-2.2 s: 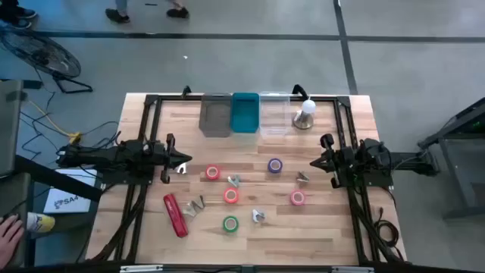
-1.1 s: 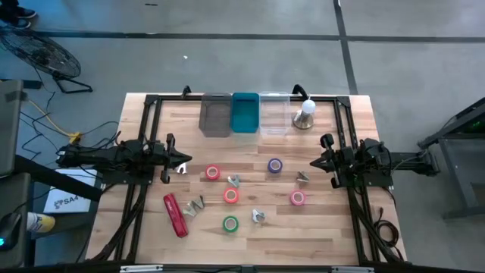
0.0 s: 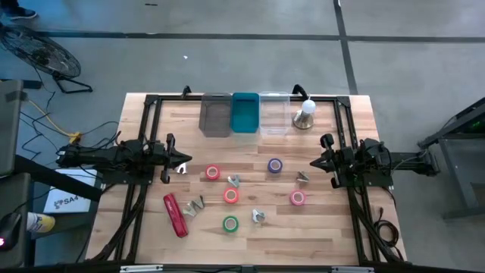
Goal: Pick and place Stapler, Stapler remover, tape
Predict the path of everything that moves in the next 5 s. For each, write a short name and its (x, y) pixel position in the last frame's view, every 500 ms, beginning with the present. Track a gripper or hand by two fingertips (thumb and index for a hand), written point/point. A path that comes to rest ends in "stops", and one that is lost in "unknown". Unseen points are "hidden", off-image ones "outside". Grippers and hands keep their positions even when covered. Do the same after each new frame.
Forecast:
robot's right gripper: (310, 164)/(310, 164) (310, 164)/(310, 164) (309, 162)/(309, 162) (308, 143)/(308, 143) (310, 135)/(310, 135) (310, 152)/(310, 152) (309, 164)/(310, 163) (307, 171)/(312, 165) (303, 176)/(308, 170) stops

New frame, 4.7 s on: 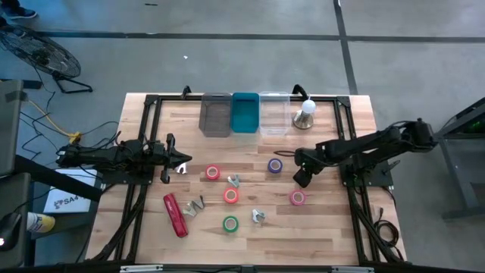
robot's right gripper: (300, 177)/(305, 171) (301, 176)/(305, 171) (302, 175)/(305, 171) (304, 174)/(305, 172) (303, 175)/(304, 174) (291, 165)/(292, 164) (273, 129)/(274, 128) (250, 109)/(251, 107) (247, 112)/(248, 111) (248, 114)/(251, 111) (251, 117)/(254, 113)

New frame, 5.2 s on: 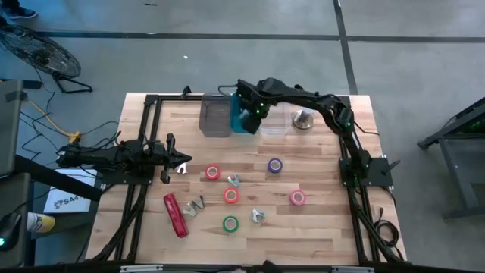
robot's right gripper: (253, 125)/(256, 121) (264, 141)/(267, 137) (283, 153)/(285, 149) (282, 161)/(287, 154) (279, 166)/(285, 159) (277, 165)/(283, 158) (279, 164)/(282, 160) stops

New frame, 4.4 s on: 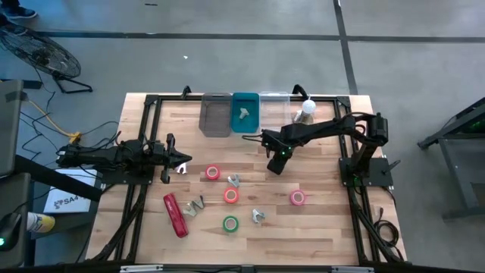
human hand: outside outside outside outside outside outside outside (289, 265)/(289, 259) (283, 262)/(281, 256) (279, 266)/(278, 259) (280, 269)/(281, 263)
robot's right gripper: (278, 161)/(279, 160) (278, 161)/(279, 160) (278, 161)/(279, 160) (277, 158)/(278, 157) (274, 151)/(275, 149) (271, 136)/(271, 135) (275, 118)/(276, 117) (274, 112)/(276, 111) (273, 116)/(274, 116) (269, 123)/(271, 121) (269, 124)/(274, 121)

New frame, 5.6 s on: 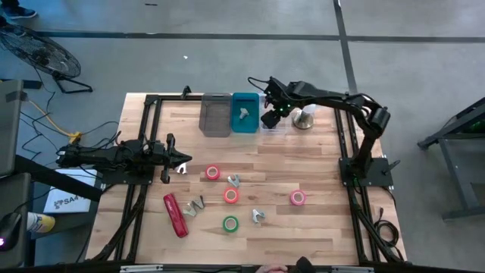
robot's right gripper: (271, 120)/(276, 115) (271, 127)/(276, 121) (272, 146)/(275, 139) (282, 162)/(283, 154) (288, 168)/(290, 160) (294, 170)/(297, 163) (299, 175)/(304, 169) (302, 189)/(307, 183) (302, 194)/(307, 188) (298, 198)/(303, 192) (301, 197)/(303, 194)

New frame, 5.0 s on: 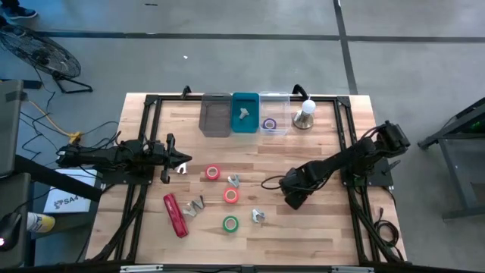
human hand: outside outside outside (290, 271)/(296, 268) (283, 262)/(289, 253) (275, 250)/(282, 235) (275, 248)/(280, 233) (276, 247)/(281, 232) (278, 244)/(283, 229) (278, 245)/(282, 227) (273, 253)/(273, 226)
robot's right gripper: (301, 197)/(303, 194) (296, 185)/(297, 184) (285, 152)/(286, 151) (280, 115)/(281, 114) (273, 105)/(274, 104) (275, 107)/(276, 106) (273, 109)/(275, 108) (272, 111)/(275, 109) (271, 107)/(276, 104) (270, 104)/(274, 99) (263, 103)/(266, 98)

